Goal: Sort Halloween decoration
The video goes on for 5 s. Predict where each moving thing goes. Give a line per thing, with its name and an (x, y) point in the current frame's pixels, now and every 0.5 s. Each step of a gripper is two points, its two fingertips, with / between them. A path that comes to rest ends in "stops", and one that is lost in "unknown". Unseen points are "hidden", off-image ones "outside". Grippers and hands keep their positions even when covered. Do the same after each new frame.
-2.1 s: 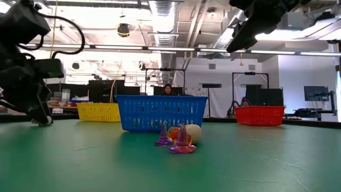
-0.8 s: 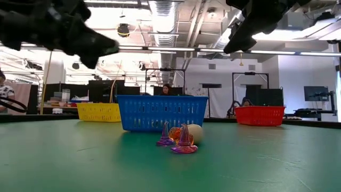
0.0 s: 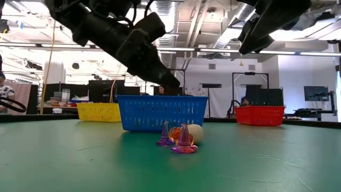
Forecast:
purple witch hat: (165, 137) (165, 137) (165, 137) (165, 137) (165, 137) (181, 84) (157, 39) (145, 57) (181, 33) (206, 25) (217, 19)
translucent orange pumpkin: (180, 135) (180, 135) (180, 135) (189, 134) (193, 135) stops
round cream skull decoration: (193, 134) (193, 134) (193, 134) (199, 133) stops
robot's left gripper: (179, 86)/(179, 85) (193, 44)/(185, 29) (194, 100)/(190, 101) (178, 125)/(175, 131) (177, 130)/(173, 135) (190, 83)/(190, 82) (164, 36)/(164, 36) (151, 55)/(151, 55) (187, 23)/(187, 23) (212, 24)/(212, 24) (217, 13)/(217, 13)
robot's right gripper: (253, 38)/(241, 52) (262, 34)/(248, 50) outside/(319, 48) outside outside outside outside outside/(337, 55) (300, 37)/(288, 42) (261, 12)/(251, 26) (227, 29)/(221, 42)

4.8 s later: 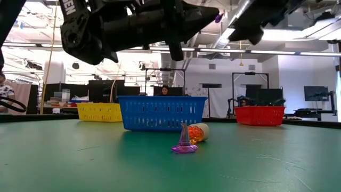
purple witch hat: (217, 17) (217, 21) (217, 24) (222, 30) (228, 38) hidden hidden hidden hidden hidden hidden
robot's left gripper: (217, 13)/(217, 13) (218, 16)/(218, 16) (218, 19)/(218, 19) (217, 22)/(217, 19) (187, 36)/(191, 25) (172, 26)/(175, 14) (174, 26)/(176, 14) (176, 32)/(177, 22) (176, 38)/(178, 28) stops
robot's right gripper: (234, 26)/(229, 39) (219, 19)/(213, 34) (220, 14)/(213, 30) (217, 22)/(215, 27) (237, 54)/(236, 56) (254, 99)/(256, 99) (254, 101)/(261, 100) (250, 63)/(252, 70) (282, 38)/(263, 52) (238, 35)/(207, 58) (191, 129)/(173, 127)

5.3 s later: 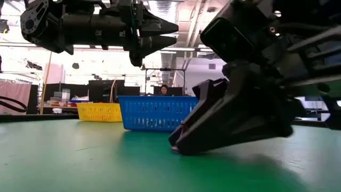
purple witch hat: (183, 141) (195, 123) (246, 54) (255, 80) (260, 99) hidden hidden hidden hidden hidden hidden
robot's left gripper: (176, 39)/(178, 29) (176, 42)/(178, 32) (176, 43)/(178, 33) (176, 43)/(178, 32) (176, 44)/(178, 34) outside (213, 0)/outside (211, 10)/(208, 0) (209, 13)/(206, 3) (207, 17)/(204, 7) (190, 43)/(189, 40)
robot's right gripper: (183, 146)/(174, 142) (195, 106)/(195, 106) (248, 54)/(248, 54) (254, 75)/(255, 74) (260, 98)/(261, 96) (251, 72)/(252, 74) outside outside outside outside (194, 61)/(196, 66)

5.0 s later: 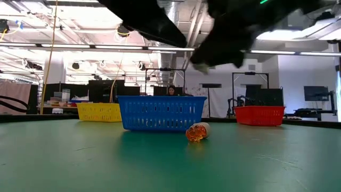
robot's left gripper: (190, 43)/(189, 40) (154, 49)/(155, 48) (97, 76)/(93, 70) outside outside outside outside outside outside (32, 117)/(31, 116) (113, 84)/(116, 84)
robot's right gripper: (194, 61)/(196, 66) (181, 69)/(184, 76) (248, 28)/(241, 38) (291, 32)/(274, 41) (280, 45)/(266, 51) (278, 46)/(264, 52) (278, 46)/(264, 52) (280, 45)/(267, 52) (283, 45)/(269, 51) (284, 45)/(269, 52) (292, 47)/(277, 54)

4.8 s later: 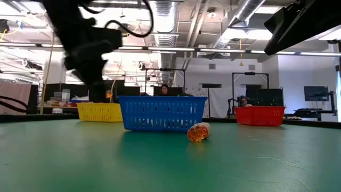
robot's left gripper: (101, 100)/(102, 100) (109, 88)/(112, 87) (102, 95)/(109, 96) (99, 80)/(102, 70) outside outside outside outside outside (73, 84)/(67, 86) (159, 83)/(159, 82)
robot's right gripper: (283, 45)/(269, 52) (313, 45)/(293, 54) outside/(326, 51) outside/(317, 53) (289, 53)/(275, 55) (260, 62)/(253, 64) (257, 64)/(250, 66) (259, 63)/(252, 66) (260, 63)/(252, 66) (265, 64)/(256, 67) (277, 60)/(266, 65)

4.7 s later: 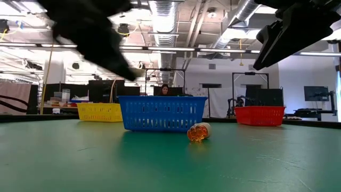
translucent orange pumpkin: hidden hidden hidden hidden hidden hidden hidden (93, 83) (115, 85) hidden hidden
robot's left gripper: (133, 79)/(131, 79) (158, 87)/(159, 86) (65, 63)/(47, 39) outside outside outside outside (109, 80)/(107, 82) (115, 89)/(117, 89) (109, 101)/(114, 103) (133, 69)/(137, 66)
robot's right gripper: (266, 63)/(257, 67) (283, 59)/(270, 64) (283, 61)/(269, 65) (281, 58)/(267, 62) (279, 53)/(265, 59) (279, 53)/(266, 59) (280, 54)/(267, 60) (282, 57)/(268, 62) (273, 63)/(263, 67) (246, 76)/(241, 78) (194, 102)/(197, 103)

